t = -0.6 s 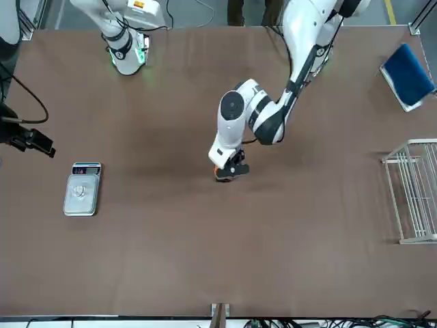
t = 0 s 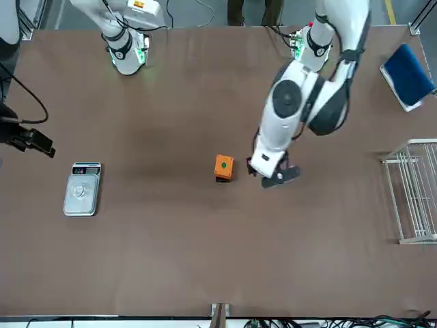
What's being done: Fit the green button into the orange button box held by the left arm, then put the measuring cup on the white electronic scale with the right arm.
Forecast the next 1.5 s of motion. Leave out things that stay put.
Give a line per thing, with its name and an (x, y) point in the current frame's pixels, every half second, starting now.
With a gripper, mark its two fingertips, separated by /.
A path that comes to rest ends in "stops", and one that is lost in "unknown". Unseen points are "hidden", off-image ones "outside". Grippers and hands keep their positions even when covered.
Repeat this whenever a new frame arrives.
right gripper: (265, 184)/(296, 174) (341, 180)/(381, 167) (386, 152)/(420, 145) (408, 132)/(436, 130)

